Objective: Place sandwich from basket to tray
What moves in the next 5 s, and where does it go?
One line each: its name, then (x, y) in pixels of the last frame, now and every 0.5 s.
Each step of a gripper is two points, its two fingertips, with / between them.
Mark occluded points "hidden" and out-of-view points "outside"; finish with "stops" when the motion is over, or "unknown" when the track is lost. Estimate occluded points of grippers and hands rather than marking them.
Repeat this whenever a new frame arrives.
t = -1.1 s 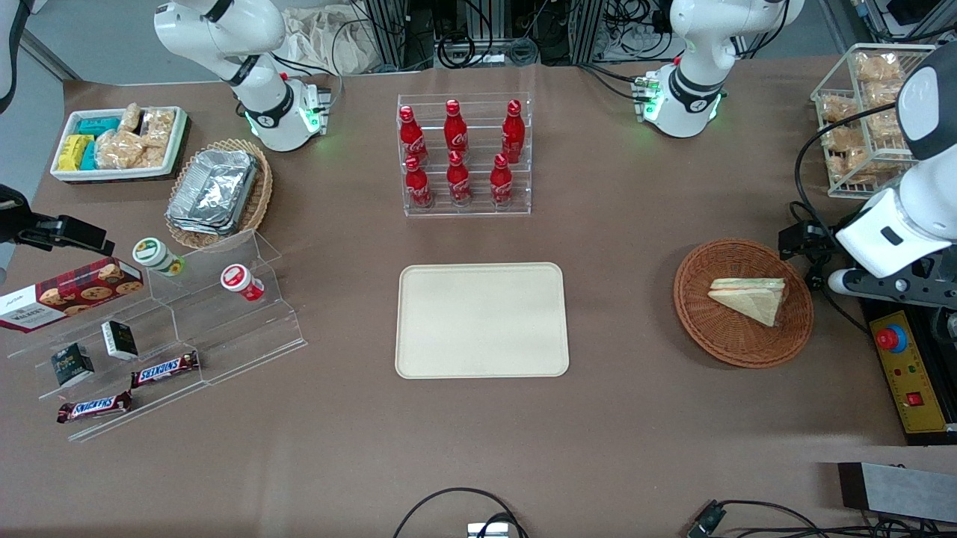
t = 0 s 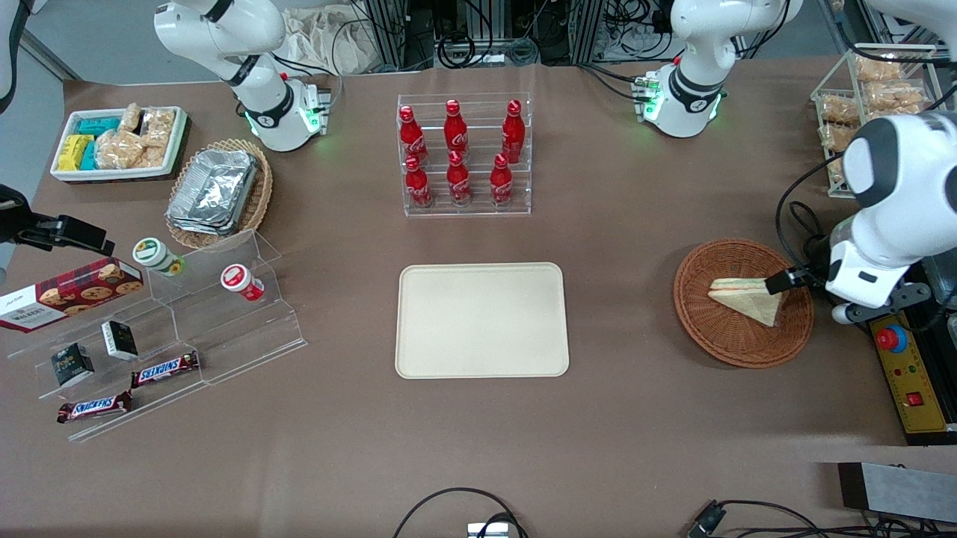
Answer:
wrapped triangular sandwich: (752, 299) (752, 298) (752, 296) (750, 297) (745, 301) (751, 300) (764, 296) (709, 283) (617, 287) (538, 297) hidden
gripper: (772, 289)/(816, 273) (765, 288)/(798, 266) (758, 292)/(786, 267) (751, 302)/(775, 274) (738, 312)/(755, 290) (748, 308)/(758, 297) (763, 297)/(773, 292) (708, 281)/(720, 278) (614, 284)/(626, 283) (539, 296)/(550, 295) (522, 307)/(532, 307)

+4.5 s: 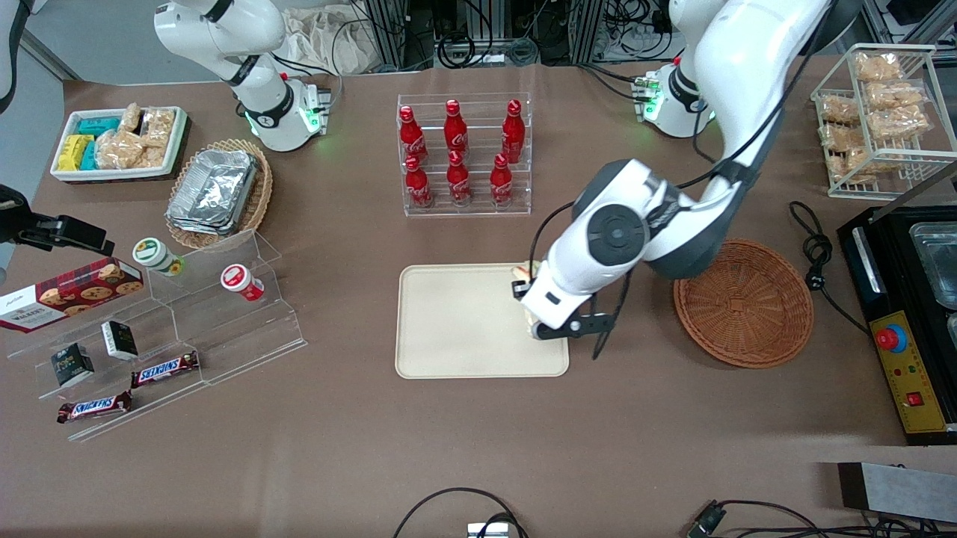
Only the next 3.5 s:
wrapped triangular sandwich: (532, 297) hidden hidden hidden (534, 317) stops
gripper: (535, 298)/(545, 296) (523, 308)/(532, 307) (526, 310)/(538, 310) (512, 315)/(551, 313) (531, 328)/(577, 321) (599, 326)/(648, 313) (669, 283)/(720, 275) (741, 246)/(794, 247)

